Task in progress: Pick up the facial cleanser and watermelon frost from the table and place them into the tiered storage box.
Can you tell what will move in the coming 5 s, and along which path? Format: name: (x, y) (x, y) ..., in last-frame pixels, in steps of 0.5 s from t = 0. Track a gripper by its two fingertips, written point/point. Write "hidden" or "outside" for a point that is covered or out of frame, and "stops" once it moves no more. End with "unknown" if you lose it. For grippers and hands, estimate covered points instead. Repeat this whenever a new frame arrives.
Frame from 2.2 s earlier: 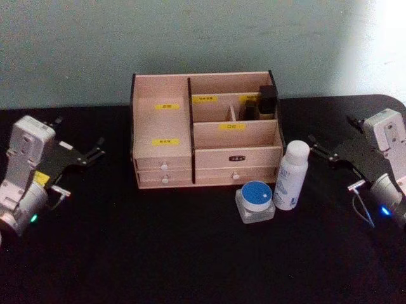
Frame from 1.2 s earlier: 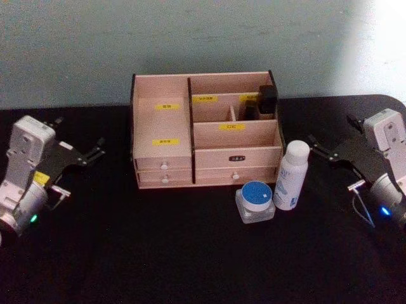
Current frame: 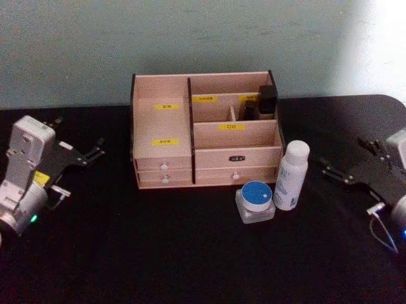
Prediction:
white spray bottle: (291, 175) (291, 175) (291, 175) (291, 175) (291, 175) (291, 175) (291, 175) (292, 175) (289, 163) (278, 132) (265, 104)
robot's right gripper: (324, 160)/(361, 138) (321, 185)/(355, 163) (298, 197)/(331, 176) (283, 187)/(316, 167) (278, 178)/(312, 159) (274, 174)/(307, 156) (274, 174)/(305, 156) (279, 170)/(299, 159) (287, 168)/(307, 156) (286, 127)/(306, 115) (249, 94)/(269, 81)

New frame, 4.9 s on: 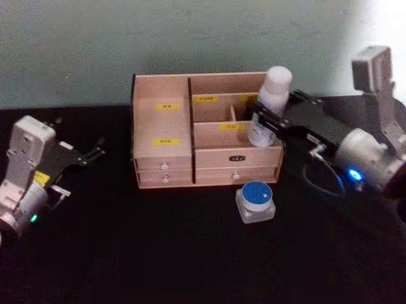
white spray bottle: (270, 107) (247, 92) (224, 77) (222, 81) (220, 85) (219, 95) (219, 99) (219, 103) stops
robot's right gripper: (256, 101)/(276, 88) (224, 78)/(243, 67) (212, 72)/(231, 61) (209, 74)/(228, 64) (208, 78)/(227, 69) (209, 89)/(227, 80) (209, 92)/(228, 83) (205, 95)/(233, 81) (205, 90)/(236, 74) (224, 100)/(256, 81) (247, 161)/(275, 136)

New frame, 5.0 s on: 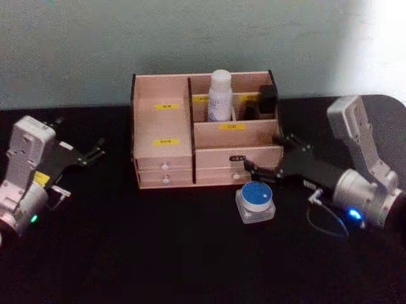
clear jar with blue lid: (256, 202) (256, 202) (256, 202) (256, 202) (256, 202) (256, 202) (256, 202) (248, 186) (235, 159) (223, 133) (199, 120)
robot's right gripper: (247, 161)/(275, 136) (254, 194)/(278, 167) (253, 206)/(277, 178) (252, 208)/(275, 181) (248, 208)/(271, 181) (247, 207)/(270, 181) (249, 203)/(267, 184) (250, 201)/(267, 182) (245, 174)/(263, 154) (220, 134)/(239, 116) (181, 104)/(201, 87)

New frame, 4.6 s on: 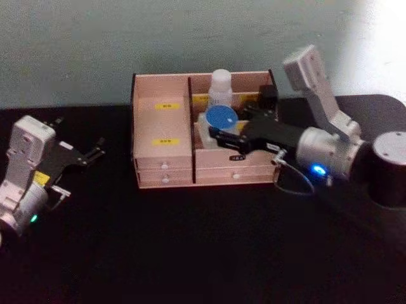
clear jar with blue lid: (220, 128) (194, 117) (168, 107) (169, 114) stops
robot's right gripper: (212, 127)/(231, 108) (175, 102)/(196, 85) (159, 105)/(179, 90) (160, 112)/(180, 98) (158, 113)/(182, 96) (156, 115)/(184, 95) (165, 87)/(195, 69) (228, 52)/(262, 41) (295, 73)/(332, 68) (309, 107)/(346, 102) (305, 137)/(342, 131)

